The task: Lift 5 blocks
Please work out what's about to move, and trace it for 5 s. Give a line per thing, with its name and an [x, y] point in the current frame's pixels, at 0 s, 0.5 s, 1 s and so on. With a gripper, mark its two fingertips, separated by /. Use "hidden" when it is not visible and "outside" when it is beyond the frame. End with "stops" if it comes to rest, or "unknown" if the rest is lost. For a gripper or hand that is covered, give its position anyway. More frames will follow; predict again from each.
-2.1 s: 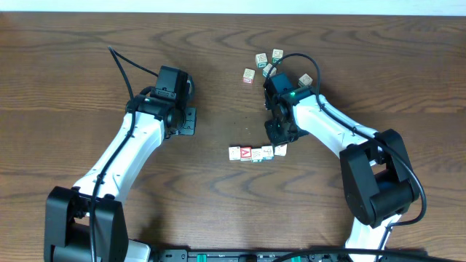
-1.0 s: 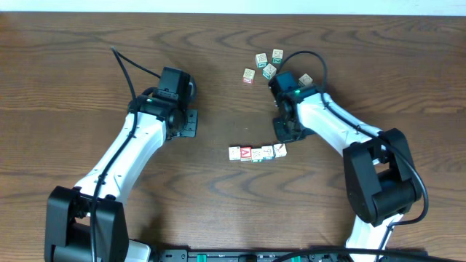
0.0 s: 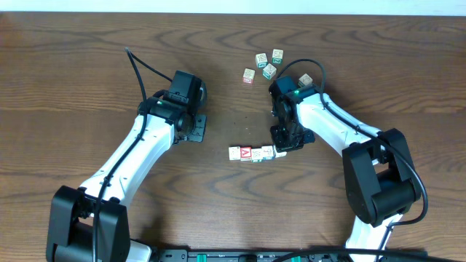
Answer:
robot's left gripper: [188, 128]/[189, 129] [188, 128]/[190, 129] [188, 128]/[190, 128] [156, 109]/[157, 109] [138, 107]/[140, 107] stops
robot's right gripper: [287, 149]/[287, 149] [284, 151]/[284, 151] [298, 150]/[298, 150] [291, 156]/[291, 156] [262, 165]/[262, 165] [261, 172]/[261, 172] [261, 167]/[261, 167] [259, 165]/[259, 165] stops

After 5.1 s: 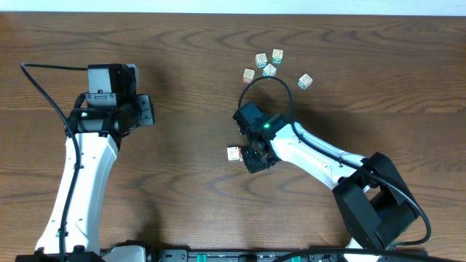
robot's left gripper: [140, 107]/[141, 107] [154, 107]/[155, 107] stops
robot's right gripper: [258, 163]/[258, 163] [258, 163]/[258, 163] [258, 162]/[258, 162] [258, 161]/[258, 161] [269, 173]/[269, 173] [269, 164]/[269, 164] [269, 162]/[269, 162] [268, 160]/[268, 160] [269, 159]/[269, 159] [269, 159]/[269, 159] [276, 167]/[276, 167]

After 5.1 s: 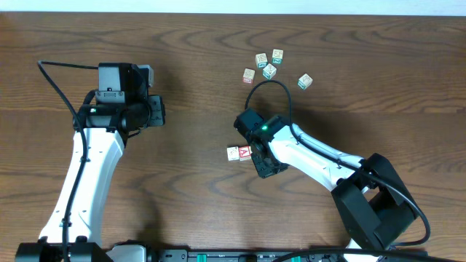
robot's left gripper: [155, 108]/[156, 108] [155, 108]/[156, 108] [155, 108]/[156, 108] [155, 108]/[156, 108] [155, 108]/[156, 108] [155, 108]/[156, 108] [155, 108]/[156, 108] [155, 108]/[156, 108] [155, 108]/[156, 108] [156, 115]/[157, 115] [178, 137]/[180, 137]
robot's right gripper: [276, 167]/[276, 167] [281, 164]/[281, 164] [280, 161]/[280, 161] [279, 159]/[279, 159] [279, 158]/[279, 158] [282, 155]/[282, 155] [280, 156]/[280, 156] [278, 155]/[278, 155] [283, 162]/[283, 162] [303, 147]/[303, 147] [290, 146]/[290, 146]

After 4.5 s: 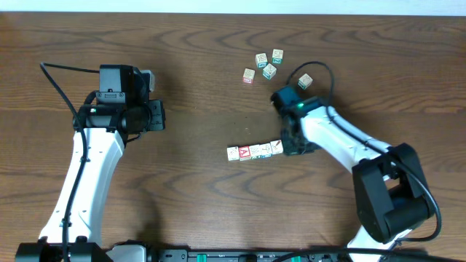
robot's left gripper: [156, 115]/[157, 115] [178, 137]/[180, 137] [187, 142]/[188, 142] [187, 142]/[188, 142] [196, 151]/[197, 151] [210, 151]/[211, 152] [214, 135]/[215, 135] [218, 131]/[219, 131] [226, 132]/[227, 132] [231, 140]/[232, 140] [231, 141]/[232, 141]
robot's right gripper: [303, 147]/[303, 147] [290, 146]/[290, 146] [285, 149]/[285, 149] [285, 152]/[285, 152] [289, 149]/[289, 149] stops

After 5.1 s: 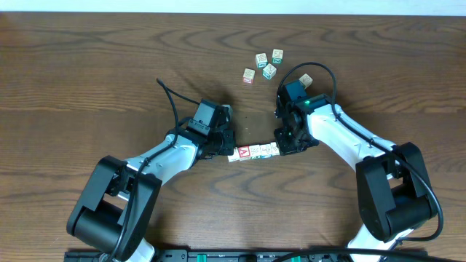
robot's left gripper: [230, 142]/[231, 142] [231, 139]/[232, 139] [233, 140]/[234, 140] [234, 141]/[235, 141] [235, 141]/[236, 142] [235, 141]/[236, 142] [236, 142]/[237, 142] [232, 137]/[233, 137] [216, 142]/[217, 142] [210, 155]/[211, 155] [218, 157]/[219, 157]

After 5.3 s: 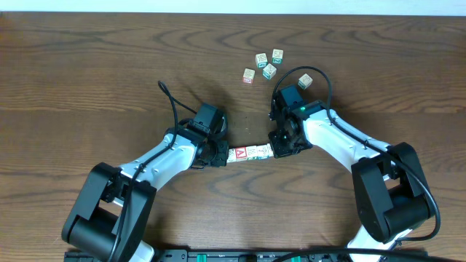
robot's left gripper: [219, 157]/[220, 157] [218, 154]/[219, 154] [219, 153]/[220, 153] [223, 156]/[224, 156] [224, 157]/[225, 157] [224, 158]/[225, 158] [222, 161]/[223, 161] [223, 161]/[224, 161] stops
robot's right gripper: [280, 151]/[280, 151] [283, 149]/[283, 149] [282, 149]/[282, 149] [280, 150]/[280, 150] [282, 153]/[282, 153] [288, 157]/[288, 157] [281, 160]/[281, 160] [280, 159]/[280, 159] [281, 160]/[281, 160] [294, 153]/[294, 153] [285, 143]/[285, 143]

